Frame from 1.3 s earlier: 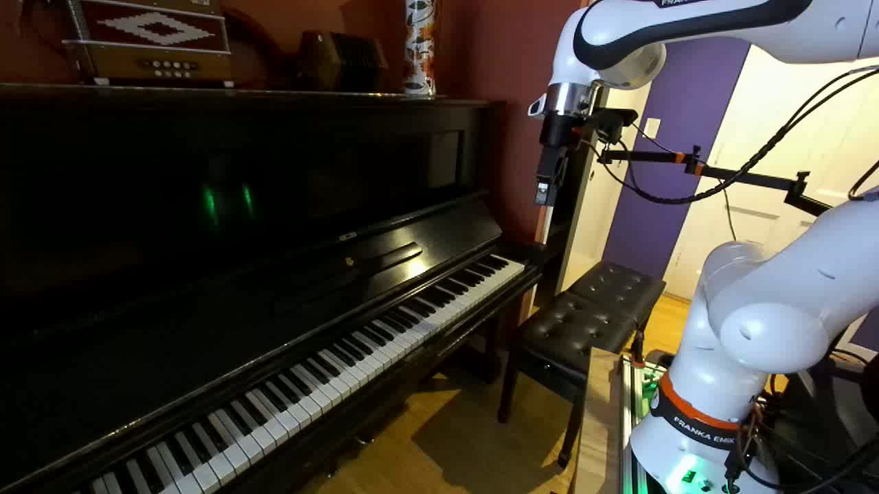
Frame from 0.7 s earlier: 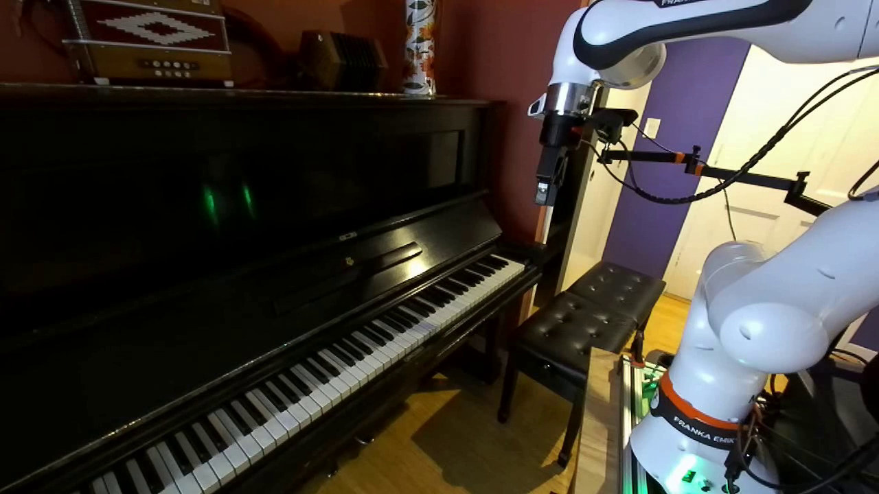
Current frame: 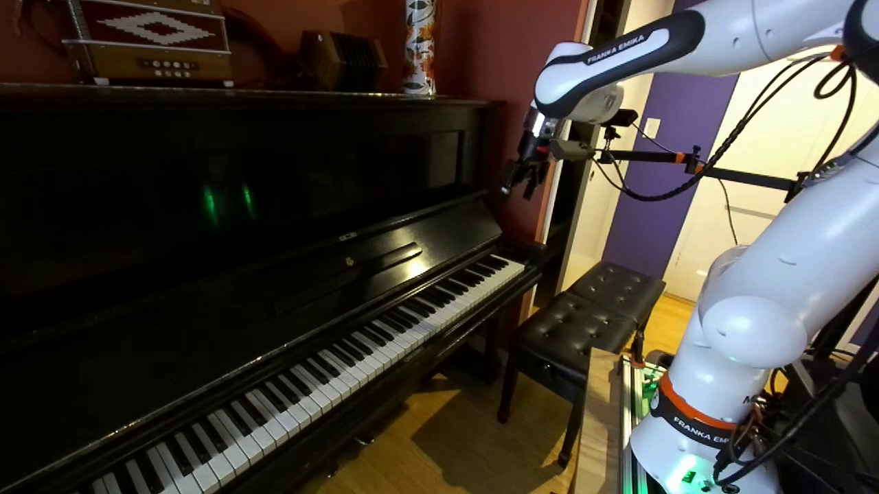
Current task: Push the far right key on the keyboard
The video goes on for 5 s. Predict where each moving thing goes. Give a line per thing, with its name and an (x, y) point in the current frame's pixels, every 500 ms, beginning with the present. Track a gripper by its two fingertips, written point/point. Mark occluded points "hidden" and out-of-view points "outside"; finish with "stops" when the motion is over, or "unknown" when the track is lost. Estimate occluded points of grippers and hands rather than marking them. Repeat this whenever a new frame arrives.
gripper: (527, 199)/(506, 203) (530, 214)/(508, 220) (514, 226)/(506, 228) (509, 232)/(509, 232) (511, 242)/(511, 242) (512, 241)/(511, 241) (512, 242)/(511, 242) (518, 251)/(518, 251) (523, 256)/(522, 256) (521, 261)/(521, 261) (521, 265)/(521, 265)

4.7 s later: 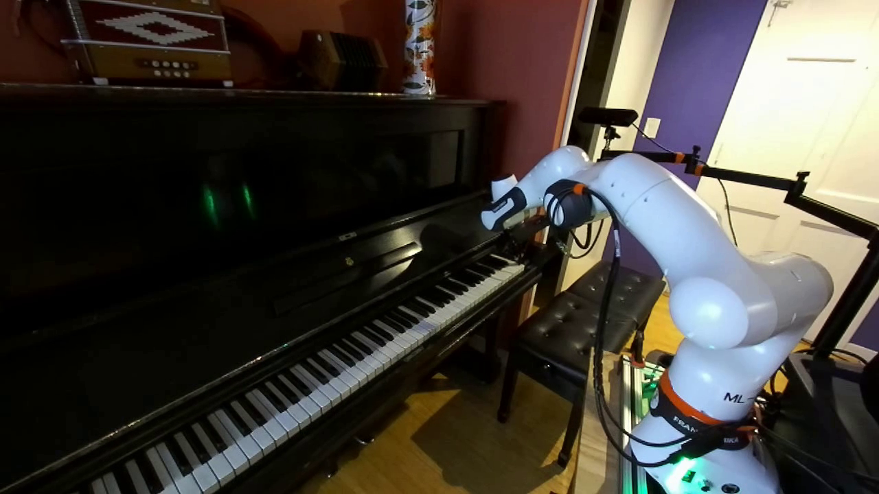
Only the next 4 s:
gripper: (522, 263)/(522, 263) (521, 265)/(521, 265) (521, 265)/(521, 265) (522, 264)/(522, 264) (521, 257)/(521, 257) (521, 244)/(515, 247) (517, 241)/(501, 247) (508, 239)/(489, 246) (512, 243)/(489, 249)

